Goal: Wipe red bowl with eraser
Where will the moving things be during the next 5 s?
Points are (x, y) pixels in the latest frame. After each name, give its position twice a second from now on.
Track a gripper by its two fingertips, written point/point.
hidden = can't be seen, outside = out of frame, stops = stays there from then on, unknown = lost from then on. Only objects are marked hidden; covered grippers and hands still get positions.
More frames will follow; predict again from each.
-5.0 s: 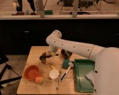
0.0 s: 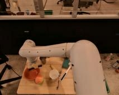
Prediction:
wooden eraser with black felt: (35, 66) (34, 66) (33, 66) (33, 67) (33, 67) (32, 69) (32, 71) (32, 72) (32, 72) (30, 71) (26, 72)
robot's right gripper: (35, 65)/(35, 64) (34, 66)/(34, 65) (34, 65)/(34, 65) (34, 66)/(34, 65) (33, 66)/(33, 66) (32, 67)/(32, 67) (32, 70)/(32, 70) (33, 72)/(32, 71) (33, 71)/(32, 71) (30, 69)/(29, 69) (26, 72)/(26, 71)

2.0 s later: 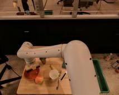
wooden eraser with black felt: (33, 67) (32, 69) (32, 71) (32, 72) (32, 72) (30, 71) (26, 72) (30, 73) (34, 73) (31, 73) (28, 72)
robot's right gripper: (33, 66)/(33, 66) (32, 67)/(32, 67) (32, 70)/(32, 70) (33, 72)/(32, 71) (33, 71)/(32, 71) (30, 69)/(29, 69) (26, 72)/(26, 71) (30, 74)/(29, 73) (34, 72)/(33, 71) (32, 69)/(32, 69) (27, 70)/(26, 70)

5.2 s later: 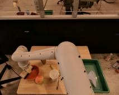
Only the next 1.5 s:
wooden eraser with black felt: (27, 72) (29, 72) (31, 72) (33, 71)
robot's right gripper: (26, 72)/(26, 71) (29, 74)/(29, 73) (32, 72)/(32, 72) (33, 70)/(32, 70)

